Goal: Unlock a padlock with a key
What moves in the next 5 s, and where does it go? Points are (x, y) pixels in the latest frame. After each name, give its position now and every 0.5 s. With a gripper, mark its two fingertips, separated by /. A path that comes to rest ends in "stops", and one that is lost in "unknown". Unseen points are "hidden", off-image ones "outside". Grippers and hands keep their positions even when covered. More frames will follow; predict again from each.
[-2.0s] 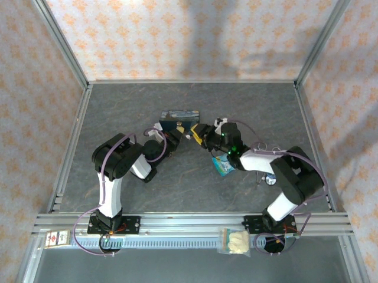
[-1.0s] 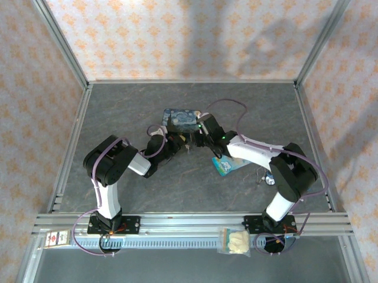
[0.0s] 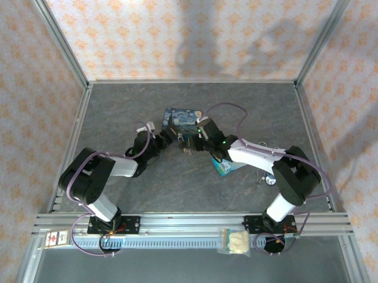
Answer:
black padlock: (182, 143) hidden hidden hidden hidden hidden hidden (177, 138) stops
silver keys: (187, 151) hidden hidden hidden hidden hidden hidden hidden hidden hidden (182, 145)
robot's left gripper: (169, 136)/(175, 131) (154, 131)/(160, 124) (149, 133)/(155, 126) (149, 136)/(155, 128) (148, 137)/(154, 130) (149, 137)/(155, 130) (156, 138)/(159, 133) (172, 135)/(173, 131) (171, 134)/(173, 131) (175, 133)/(175, 133) (175, 133)/(175, 133)
robot's right gripper: (189, 142)/(197, 139) (174, 149)/(185, 144) (176, 149)/(184, 145) (184, 144)/(184, 144) (188, 142)/(188, 142) (186, 141)/(186, 141) (179, 138)/(179, 138) (178, 140)/(178, 139) (177, 140)/(177, 140) (175, 141)/(175, 141) (179, 142)/(184, 135)

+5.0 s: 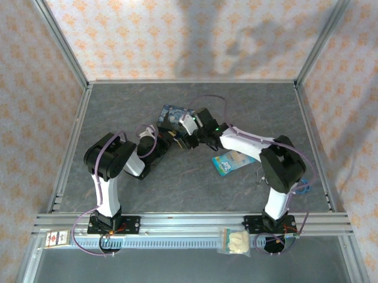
black padlock: (175, 139) (175, 141) (174, 141) (167, 143) (169, 149) (169, 156) (170, 163) (170, 167) stops
silver keys: (182, 145) (183, 146) (182, 146) (176, 146) (176, 156) (176, 162) (175, 168) (175, 172) stops
robot's left gripper: (175, 133)/(175, 133) (174, 134)/(174, 134) (171, 134)/(171, 134) (165, 136)/(165, 136) (169, 142)/(169, 142) (170, 160)/(170, 160) (166, 158)/(175, 154) (119, 128)/(137, 119) (106, 127)/(127, 120) (103, 136)/(124, 130) (105, 131)/(126, 126)
robot's right gripper: (179, 142)/(183, 136) (187, 118)/(197, 118) (187, 122)/(196, 123) (187, 121)/(196, 123) (192, 110)/(211, 111) (205, 114)/(226, 116) (209, 114)/(230, 116) (249, 125)/(270, 128) (250, 125)/(270, 126) (255, 130)/(276, 133) (255, 129)/(276, 131)

